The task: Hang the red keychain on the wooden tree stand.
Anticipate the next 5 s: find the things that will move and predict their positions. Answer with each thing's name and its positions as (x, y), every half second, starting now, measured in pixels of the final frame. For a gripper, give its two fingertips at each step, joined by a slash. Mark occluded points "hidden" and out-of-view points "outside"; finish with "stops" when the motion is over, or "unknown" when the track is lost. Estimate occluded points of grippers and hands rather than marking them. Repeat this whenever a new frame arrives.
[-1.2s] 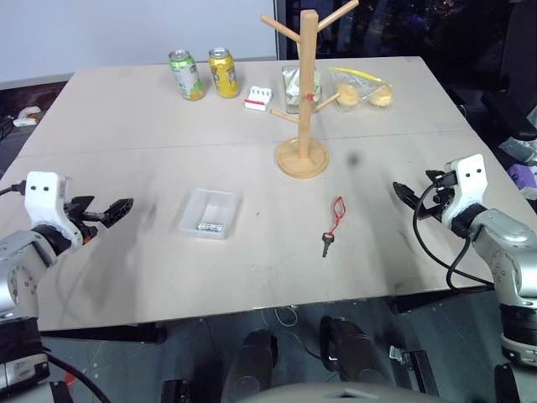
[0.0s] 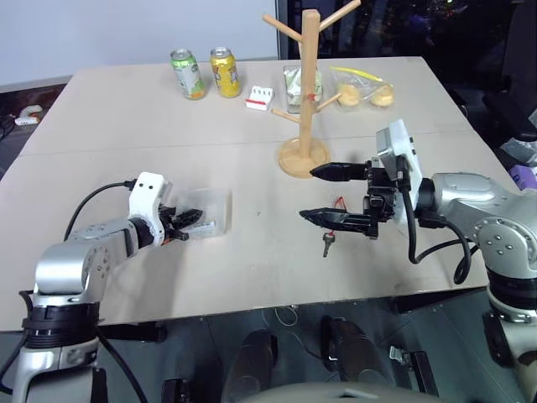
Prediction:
clear plastic box with batteries: (204, 213) (145, 200) (80, 193) (85, 192) hidden hidden hidden hidden (82, 194) stops
red keychain with key: (333, 226) (333, 226) (333, 226) (333, 226) (333, 226) (333, 226) (327, 219) (326, 179) (327, 121) (326, 110) (324, 120)
left gripper: (203, 212)/(193, 212) (144, 203)/(141, 202) (73, 194)/(56, 196) (104, 188)/(73, 188) (189, 202)/(167, 182) (274, 216)/(262, 177) (267, 211)/(253, 173) (261, 186)/(244, 153) (261, 143)/(239, 114) (261, 123)/(237, 97) (262, 123)/(237, 96)
right gripper: (299, 213)/(310, 172) (294, 209)/(305, 169) (290, 207)/(303, 168) (297, 208)/(313, 174) (309, 218)/(331, 194) (321, 229)/(348, 213) (326, 223)/(333, 219) (328, 186)/(331, 183) (328, 132)/(331, 128) (326, 119)/(330, 116) (324, 128)/(327, 125)

